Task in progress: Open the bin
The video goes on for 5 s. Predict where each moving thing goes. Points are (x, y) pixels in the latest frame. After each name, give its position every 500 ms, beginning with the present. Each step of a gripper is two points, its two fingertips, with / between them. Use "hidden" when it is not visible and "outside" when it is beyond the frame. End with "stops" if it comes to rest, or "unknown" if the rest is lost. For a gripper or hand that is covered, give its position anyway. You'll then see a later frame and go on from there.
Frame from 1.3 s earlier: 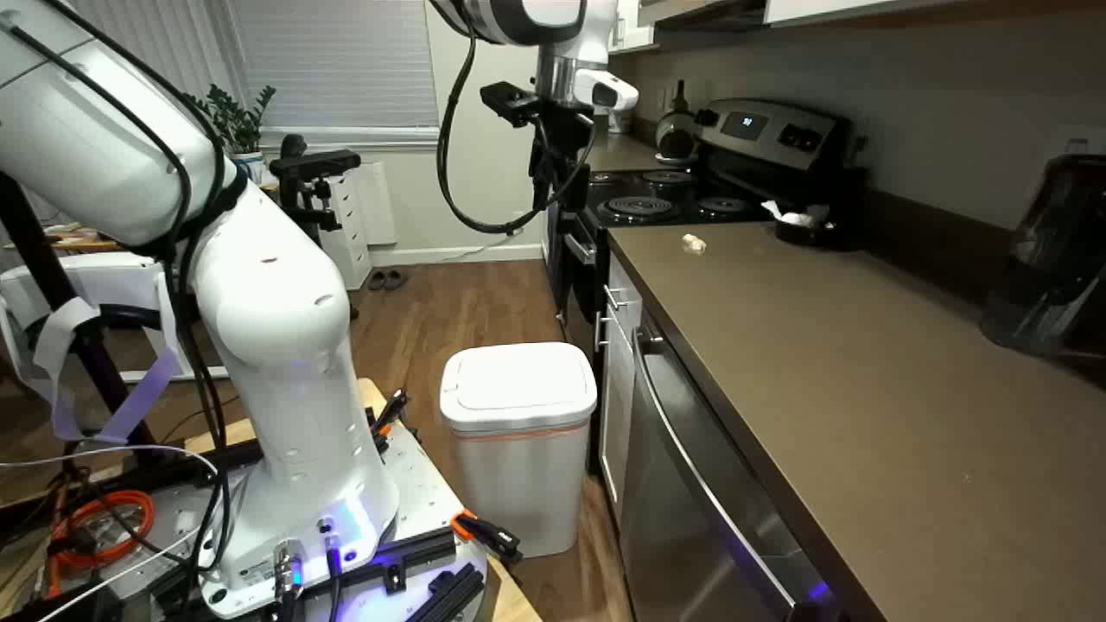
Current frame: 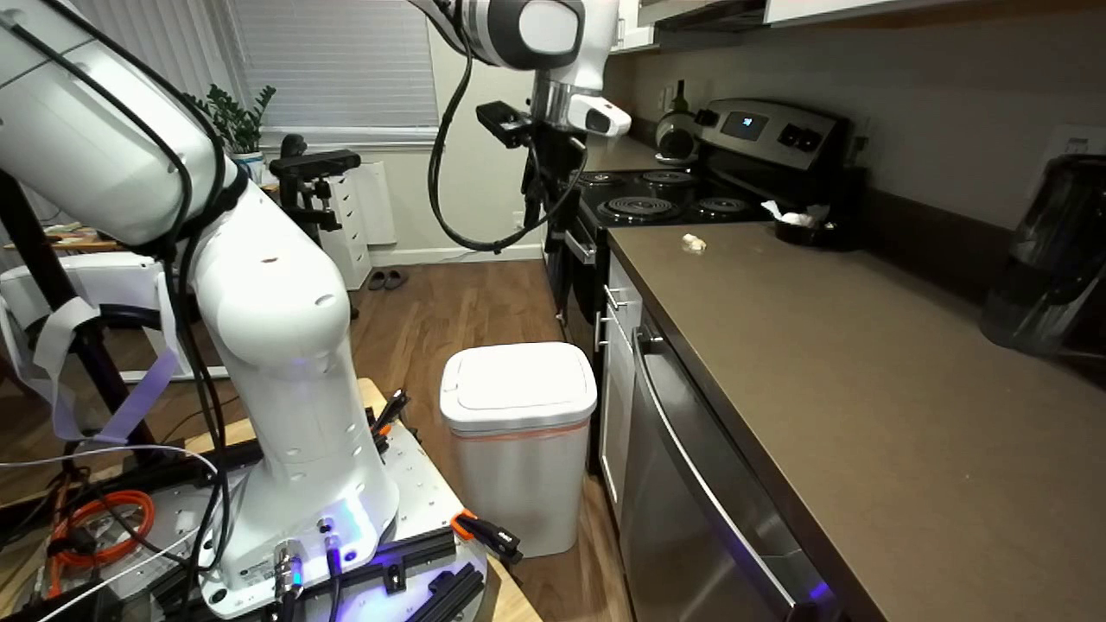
black robot gripper: (562, 232)/(531, 226) (512, 295)/(491, 284) (470, 341)/(455, 324) (456, 360)/(444, 342) (453, 366)/(444, 352) (452, 367)/(444, 356) (452, 369)/(444, 360) (451, 371)/(444, 363) (454, 379)/(447, 372) (454, 382)/(448, 375) (456, 365)/(448, 360)

